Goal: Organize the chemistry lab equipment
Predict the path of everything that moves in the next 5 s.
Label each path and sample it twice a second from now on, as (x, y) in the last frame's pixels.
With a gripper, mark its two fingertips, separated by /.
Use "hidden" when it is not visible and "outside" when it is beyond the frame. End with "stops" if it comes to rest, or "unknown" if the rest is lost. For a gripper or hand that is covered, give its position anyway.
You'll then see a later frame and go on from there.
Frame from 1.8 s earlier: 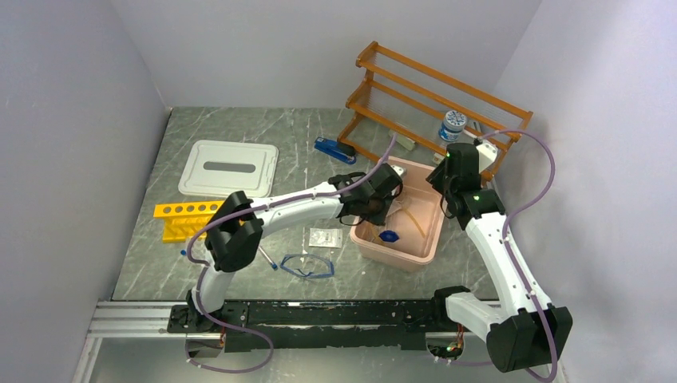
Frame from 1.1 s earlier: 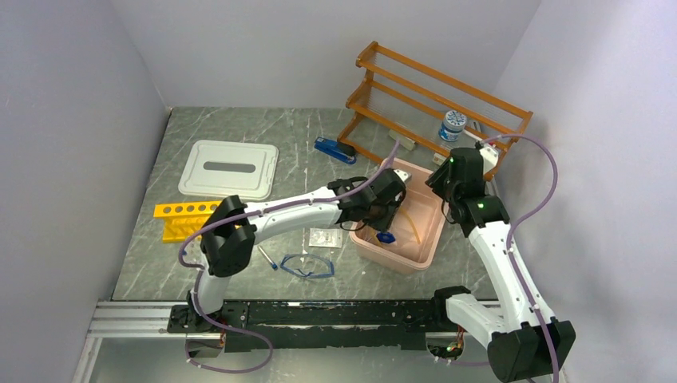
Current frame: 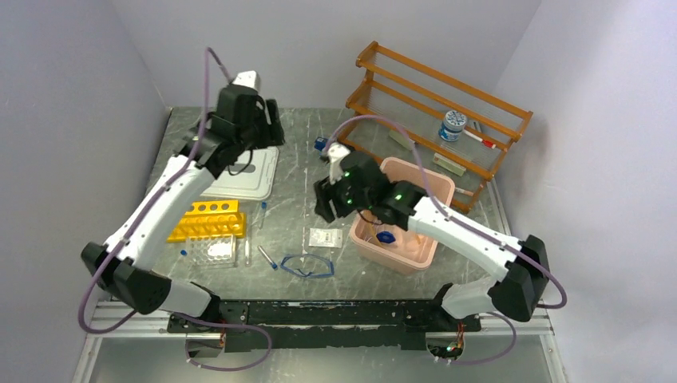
blue safety glasses: (307, 266) (307, 266) (307, 264) (327, 244) (358, 214) (388, 185) (405, 200) (413, 216) stops
robot's left gripper: (259, 136)/(284, 133) (240, 117)/(268, 113) (245, 124)/(272, 122) (246, 128)/(272, 126) (244, 133)/(270, 130) (244, 135)/(268, 132) (253, 146)/(275, 144) (255, 150)/(277, 148) (259, 155)/(280, 153) (264, 174)/(287, 171) (276, 209)/(295, 205)
robot's right gripper: (317, 209)/(332, 198) (302, 264)/(307, 250) (307, 257)/(309, 250) (305, 252)/(306, 251) (310, 195)/(311, 194) (388, 161)/(390, 161) (421, 198)/(422, 198) (425, 210)/(426, 211) (423, 197)/(432, 198) (400, 178)/(410, 179) (335, 192)/(352, 185)

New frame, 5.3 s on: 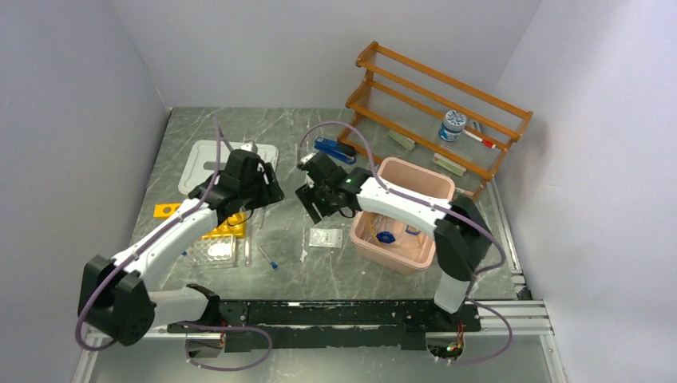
small white packet: (325, 238) (326, 237) (326, 231) (321, 190) (389, 168) (402, 206) (394, 220) (387, 223) stops
robot's left gripper: (262, 200)/(282, 194) (253, 196)/(274, 189) (253, 197)/(274, 189) (250, 196)/(271, 189) (251, 194)/(272, 187) (259, 195)/(278, 188) (261, 196)/(281, 189) (242, 204)/(270, 197) (242, 222)/(260, 218) (241, 241)/(256, 237) (251, 237)/(256, 237)
robot's right gripper: (313, 216)/(331, 204) (315, 235)/(326, 224) (319, 229)/(319, 229) (310, 195)/(310, 195) (401, 138)/(401, 138) (408, 202)/(408, 202) (391, 211)/(399, 213) (379, 176)/(391, 177) (330, 182)/(340, 180) (324, 185)/(332, 183) (322, 185)/(330, 184)

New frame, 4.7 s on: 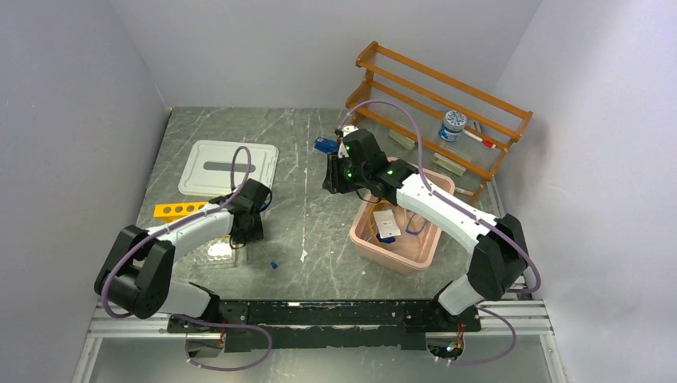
clear glass test tube: (248, 249) (252, 241) (259, 209) (280, 182) (283, 175) (283, 165) (282, 168) (281, 171) (279, 172) (246, 182) (220, 188)
robot's left gripper: (244, 241)/(255, 238) (251, 236)/(256, 236) (262, 196)/(267, 195) (282, 169)/(286, 168) (280, 172)/(292, 166) (276, 156)/(292, 149) (275, 162)/(289, 157) (281, 162)/(285, 160) (282, 163)/(285, 161) (229, 161)/(234, 159) (205, 171)/(211, 170)
robot's right gripper: (324, 185)/(331, 184) (321, 187)/(329, 187) (307, 198)/(323, 196) (282, 191)/(294, 188) (277, 190)/(280, 189) (288, 195)/(290, 193) (294, 201)/(297, 198) (298, 201)/(300, 197) (297, 203)/(302, 196) (297, 186)/(314, 174) (306, 180)/(323, 171)

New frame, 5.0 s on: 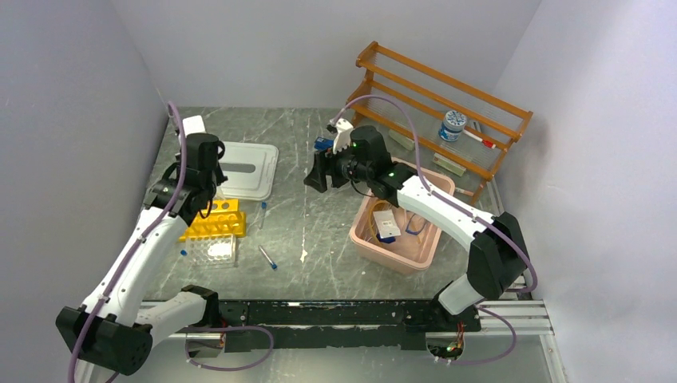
yellow test tube rack: (200, 220) (200, 220) (206, 218) (213, 215) stops
robot's left gripper: (205, 170)/(211, 168) (211, 184)/(217, 183) (220, 182)/(226, 180) (228, 183)/(233, 181) (229, 183)/(237, 181) (212, 161)/(244, 151) (200, 171)/(231, 159) (205, 212)/(220, 205) (206, 214)/(222, 205) (220, 246)/(243, 233) (230, 245)/(249, 234)
robot's right gripper: (305, 180)/(322, 171) (308, 180)/(325, 171) (310, 183)/(326, 175) (311, 184)/(328, 177) (312, 186)/(329, 179) (311, 186)/(328, 179) (268, 240)/(285, 228) (268, 268)/(276, 260) (280, 254)/(282, 253) (303, 230)/(304, 230) (302, 230)/(303, 229)

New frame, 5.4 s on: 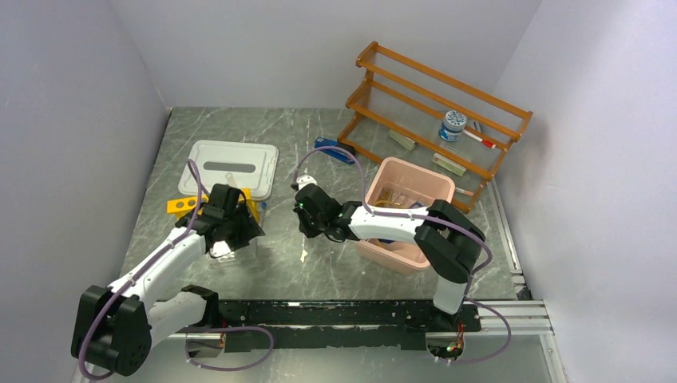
clear plastic tube rack: (232, 245) (242, 245) stops
blue-capped tube: (214, 253) (224, 252) stops
robot's left gripper: (249, 242)/(263, 233) (267, 233)/(282, 222) (261, 204)/(281, 191) (279, 198)/(287, 192) (286, 194)/(287, 192) (289, 157)/(290, 156) (282, 147)/(283, 146) (282, 151)/(282, 149) (248, 158)/(265, 144) (176, 117)/(207, 110) (142, 130)/(178, 123)
robot's right gripper: (303, 227)/(304, 226) (309, 207)/(311, 206) (302, 206)/(303, 205) (293, 210)/(294, 209) (288, 209)/(292, 205) (289, 171)/(298, 173) (295, 154)/(296, 158) (293, 162)/(294, 164) (289, 166)/(291, 167) (270, 208)/(273, 206) (247, 238)/(249, 235)

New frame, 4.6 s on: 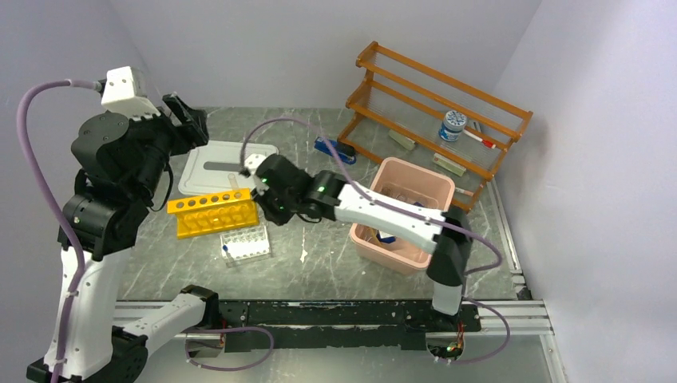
robot's left gripper: (172, 116)/(204, 110) (139, 134)/(175, 127) (135, 144)/(171, 136) (132, 145)/(168, 136) (131, 147)/(167, 137) (132, 148)/(168, 139) (134, 149)/(170, 139) (135, 149)/(171, 140) (136, 149)/(171, 140) (142, 150)/(177, 142) (145, 151)/(179, 143)
robot's right gripper: (269, 215)/(271, 213) (243, 238)/(244, 235) (241, 250)/(242, 247) (238, 249)/(239, 246) (235, 248)/(236, 245) (235, 248)/(236, 245) (236, 245)/(237, 242) (241, 250)/(242, 247) (243, 262)/(249, 245) (250, 255)/(254, 247) (245, 252)/(247, 248)

